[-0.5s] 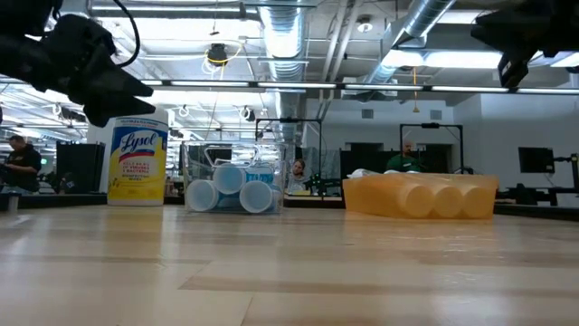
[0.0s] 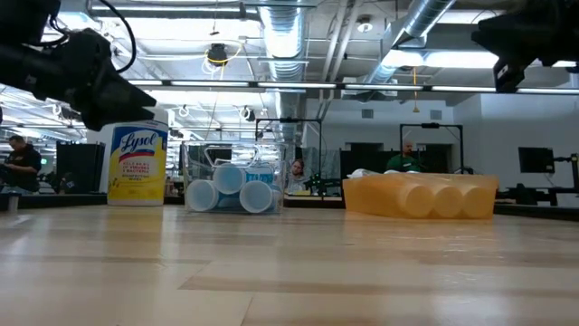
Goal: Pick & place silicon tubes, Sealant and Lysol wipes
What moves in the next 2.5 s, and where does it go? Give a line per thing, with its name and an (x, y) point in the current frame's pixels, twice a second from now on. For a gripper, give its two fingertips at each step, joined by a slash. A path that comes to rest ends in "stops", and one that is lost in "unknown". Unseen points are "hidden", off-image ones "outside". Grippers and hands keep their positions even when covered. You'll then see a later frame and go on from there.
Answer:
robot's right gripper: (475, 32)/(469, 40) (477, 41)/(471, 48) (472, 61)/(467, 67) stops

